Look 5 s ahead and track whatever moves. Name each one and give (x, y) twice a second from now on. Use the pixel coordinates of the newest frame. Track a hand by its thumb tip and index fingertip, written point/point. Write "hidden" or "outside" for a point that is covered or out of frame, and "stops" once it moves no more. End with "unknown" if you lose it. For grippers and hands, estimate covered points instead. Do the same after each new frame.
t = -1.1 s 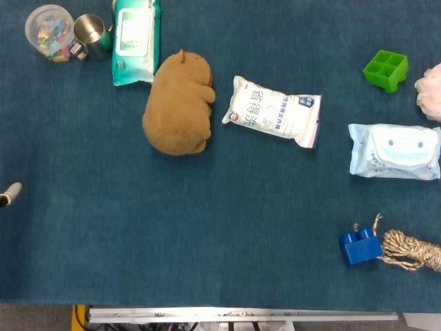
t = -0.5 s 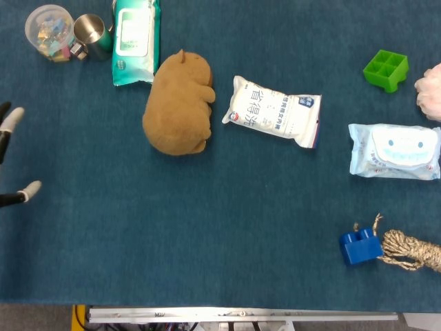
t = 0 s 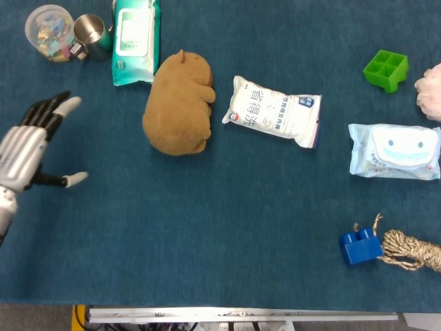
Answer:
five-fingered robot hand: (86, 174)/(79, 99) (131, 142)/(124, 81) (155, 121)/(154, 68) (174, 123)/(173, 70) (194, 121)/(192, 66) (192, 119)/(189, 57) (178, 121)/(172, 64) (185, 118)/(178, 66) (192, 115)/(187, 54) (185, 122)/(177, 65) (188, 118)/(179, 61)

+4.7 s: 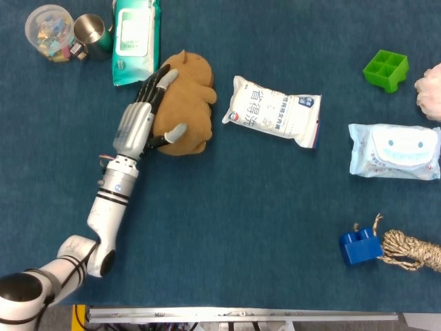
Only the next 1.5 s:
five-fingered robot hand: (185, 126)/(176, 71) (190, 114)/(181, 54) (181, 119)/(169, 49) (113, 131)/(95, 54)

